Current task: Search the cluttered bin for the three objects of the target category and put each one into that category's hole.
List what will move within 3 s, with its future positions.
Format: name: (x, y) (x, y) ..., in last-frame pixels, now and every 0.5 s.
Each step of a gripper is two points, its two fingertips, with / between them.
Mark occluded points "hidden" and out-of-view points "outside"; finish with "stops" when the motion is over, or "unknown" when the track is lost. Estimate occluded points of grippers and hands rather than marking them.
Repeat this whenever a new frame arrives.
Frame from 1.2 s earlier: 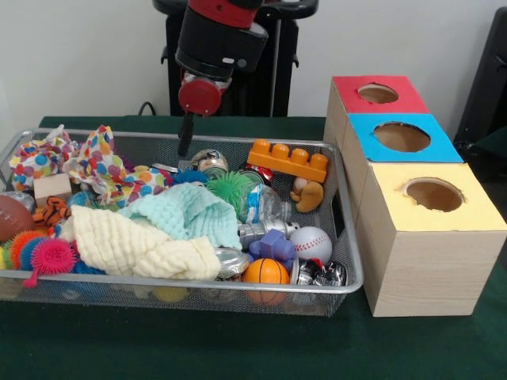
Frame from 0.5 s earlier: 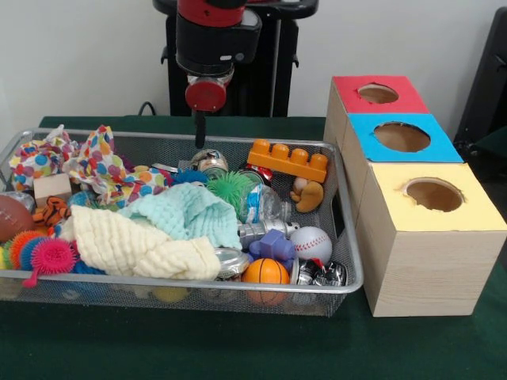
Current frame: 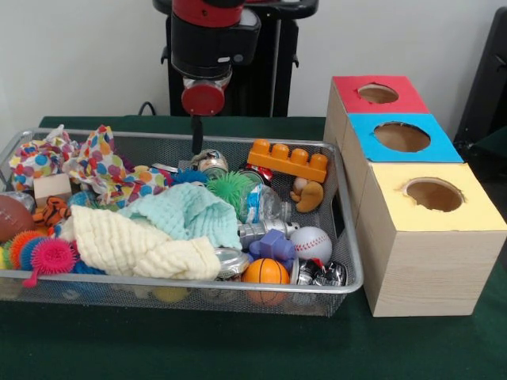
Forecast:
gripper: (192, 144)/(190, 127) (201, 152)/(198, 135) (253, 146)/(247, 130) (272, 139)/(266, 124) (254, 146)/(251, 131) (246, 170)/(244, 153) (242, 192)/(240, 175)

